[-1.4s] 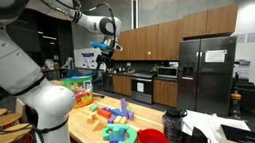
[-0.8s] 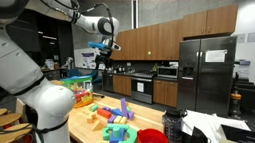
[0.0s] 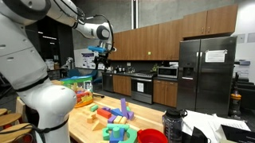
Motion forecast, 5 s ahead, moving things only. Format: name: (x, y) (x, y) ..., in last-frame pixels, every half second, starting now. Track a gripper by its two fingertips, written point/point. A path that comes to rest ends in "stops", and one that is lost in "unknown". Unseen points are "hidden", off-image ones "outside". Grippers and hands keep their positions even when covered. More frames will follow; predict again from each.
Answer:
gripper: (105, 73)/(97, 70) (101, 78)/(93, 74) (103, 83)/(95, 79) (103, 83)/(94, 79) (101, 84)/(92, 80) (105, 84)/(96, 80) (110, 85)/(104, 81) (114, 86)/(108, 81) (107, 90)/(99, 85) (114, 92)/(106, 87) (109, 98)/(103, 92)

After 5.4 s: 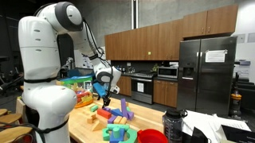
gripper: (103, 108)/(98, 101) (107, 102)/(101, 97) (102, 102)/(96, 98) (105, 107)/(99, 102) (109, 106)/(103, 102) (114, 110)/(108, 105) (115, 110)/(109, 105) (115, 110)/(109, 105) (115, 111)/(109, 106) (118, 114)/(112, 108) (117, 117)/(110, 111)

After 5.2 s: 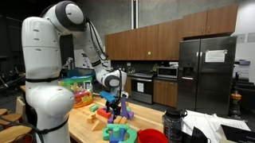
gripper: (115, 119)/(108, 113) (114, 119)/(106, 114) (114, 120)/(107, 115) (114, 121)/(107, 116) (116, 119)/(109, 115) (118, 115)/(111, 111) (118, 114)/(111, 111) (116, 113)/(110, 109) (109, 114)/(104, 109) (110, 115)/(105, 110) (113, 114)/(107, 110)

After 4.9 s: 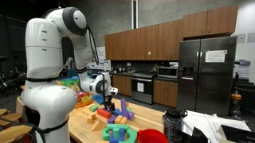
gripper: (113, 114)/(107, 110) (112, 113)/(106, 109) (113, 114)/(107, 110) (117, 114)/(111, 110) (118, 117)/(112, 112) (119, 118)/(114, 112) (119, 118)/(114, 113) (121, 119)/(115, 113) (124, 118)/(117, 113) (121, 117)/(115, 112) (123, 118)/(116, 112)

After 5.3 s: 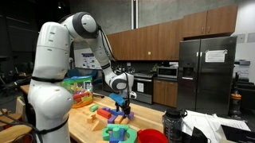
gripper: (124, 118)/(117, 112) (124, 118)/(117, 112) (124, 118)/(117, 112) (124, 118)/(116, 113) (122, 120)/(114, 114) (121, 122)/(114, 117) (121, 121)/(114, 117) (121, 122)/(113, 117) (121, 122)/(113, 117) (121, 122)/(113, 117) (121, 119)/(112, 114)

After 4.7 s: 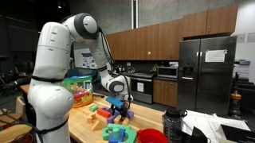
gripper: (121, 122)/(113, 116) (119, 117)/(111, 112) (119, 116)/(110, 112) (119, 116)/(111, 112) (119, 116)/(111, 112) (122, 114)/(113, 111) (123, 117)/(114, 113) (121, 119)/(113, 116) (119, 120)/(114, 118) stops

